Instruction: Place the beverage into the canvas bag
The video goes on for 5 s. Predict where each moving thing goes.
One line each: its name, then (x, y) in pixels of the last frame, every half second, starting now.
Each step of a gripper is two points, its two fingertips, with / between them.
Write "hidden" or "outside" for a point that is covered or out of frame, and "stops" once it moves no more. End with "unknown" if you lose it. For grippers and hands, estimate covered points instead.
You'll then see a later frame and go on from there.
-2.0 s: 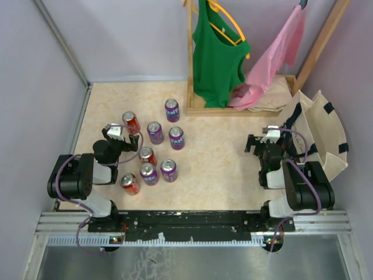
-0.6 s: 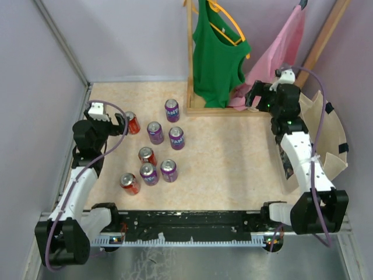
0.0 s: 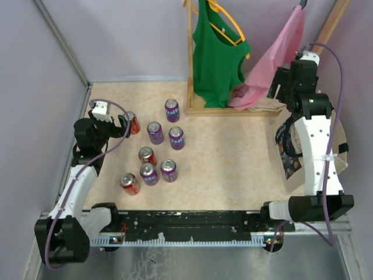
canvas bag: (310, 141) (310, 142) (304, 150) (288, 157) (266, 154) (239, 145) (224, 139) stops
robot's left gripper: (113, 117)/(132, 120) (118, 119)/(136, 124) (121, 119)/(138, 124) (124, 108)/(140, 112) (126, 108)/(141, 111) (124, 103)/(140, 105) (126, 101)/(142, 103) (137, 90)/(151, 95) (169, 91)/(180, 99) (190, 98)/(201, 105) (201, 108)/(213, 113)
robot's right gripper: (275, 91)/(295, 96) (293, 118)/(313, 124) (295, 137)/(295, 137) (276, 145)/(276, 145) (247, 136)/(248, 137) (214, 130)/(215, 130) (199, 130)/(199, 130) (189, 126)/(208, 126) (204, 104)/(225, 106) (241, 116)/(262, 121) (243, 122)/(263, 127)

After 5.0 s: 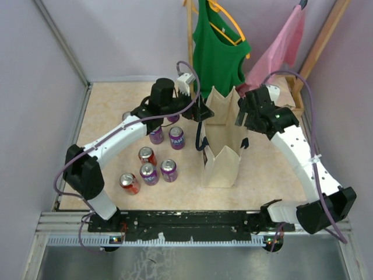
canvas bag: (223, 139) (221, 140) (220, 140) (226, 142) (227, 142) (227, 142) (227, 143) (226, 144) (220, 146) stops
robot's left gripper: (202, 109)/(214, 113) (210, 116)/(212, 117) (202, 114)/(202, 114) (192, 109)/(203, 117) (201, 114)/(213, 122) (205, 119)/(217, 127) (205, 117)/(218, 125) (211, 125)/(214, 127) (196, 120)/(196, 120) (176, 122)/(176, 122) (175, 123)/(175, 123)
robot's right gripper: (242, 121)/(262, 127) (236, 122)/(251, 126) (249, 125)/(249, 125) (252, 130)/(252, 130) (250, 129)/(250, 129) (250, 130)/(250, 130) (251, 132)/(251, 132) (251, 133)/(252, 133) (255, 138)/(255, 138) (270, 135)/(270, 135) (270, 137)/(270, 137)

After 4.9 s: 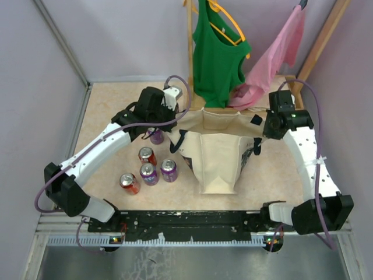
purple soda can: hidden hidden hidden hidden (172, 110) (172, 110) (172, 110) (172, 110) (172, 110) (172, 110) (175, 102)
robot's left gripper: (175, 123)/(175, 123) (186, 129)/(186, 129) (184, 127)/(193, 133) (191, 117)/(203, 127) (193, 101)/(205, 111) (150, 70)/(166, 74) (158, 93)/(171, 98) (167, 93)/(180, 100) (169, 97)/(182, 106) (167, 105)/(179, 113) (168, 106)/(178, 112)
robot's right gripper: (270, 136)/(271, 136) (269, 140)/(269, 140) (261, 141)/(271, 143) (248, 138)/(262, 140) (245, 128)/(261, 131) (253, 117)/(276, 122) (256, 114)/(280, 119) (256, 116)/(280, 121) (257, 118)/(281, 124) (257, 121)/(280, 127) (256, 123)/(280, 129)

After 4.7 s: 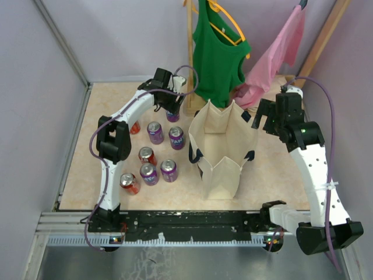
purple soda can: (172, 110) (178, 95) (185, 79) (200, 84) (222, 113) (233, 131) hidden hidden (221, 144) stops
robot's left gripper: (168, 105)/(178, 112) (168, 105)/(178, 112) (172, 73)/(183, 82) (206, 79)/(211, 94) (224, 106)/(225, 123) (230, 123)/(229, 139) (227, 129)/(226, 144) (225, 131)/(226, 145) (222, 137)/(224, 150) (223, 137)/(225, 150) (225, 136)/(228, 149)

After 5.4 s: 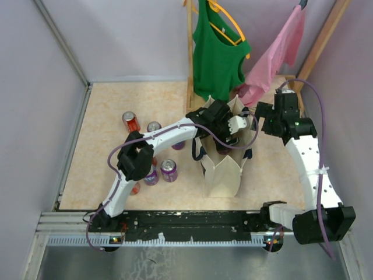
red cola can: (131, 123) (131, 123) (131, 123) (131, 123) (131, 123) (131, 123) (133, 113) (160, 93) (210, 95) (213, 110) (212, 120)
robot's left gripper: (226, 132)/(230, 149) (230, 122)/(234, 140) (212, 82)/(223, 100) (142, 89)/(158, 98) (125, 108)/(142, 112) (124, 116)/(140, 120) (126, 118)/(138, 121) (142, 63)/(154, 69) (205, 87)/(209, 101) (217, 102)/(216, 119) (218, 115)/(216, 131)
robot's right gripper: (254, 125)/(277, 131) (253, 125)/(276, 131) (253, 124)/(276, 129) (253, 117)/(276, 123) (252, 118)/(274, 124) (251, 118)/(272, 124) (251, 118)/(272, 124) (251, 118)/(272, 124) (251, 118)/(272, 124) (249, 120)/(270, 126) (248, 123)/(269, 129)

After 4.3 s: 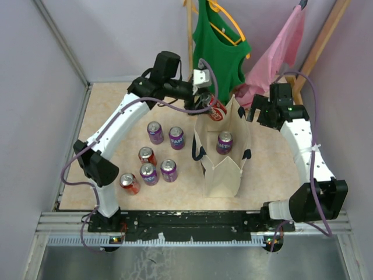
red cola can: (214, 107) (213, 117) (212, 127) (211, 133) (209, 138) (208, 142) (209, 143) (210, 144) stops
robot's left gripper: (212, 96)/(212, 112) (220, 112)/(218, 127) (214, 120)/(212, 134) (213, 123)/(210, 137) (213, 130)/(211, 143) (215, 133)/(212, 146) (216, 136)/(213, 149) (218, 137)/(216, 150) (219, 137)/(217, 150) (218, 136)/(216, 151) (218, 130)/(217, 148)

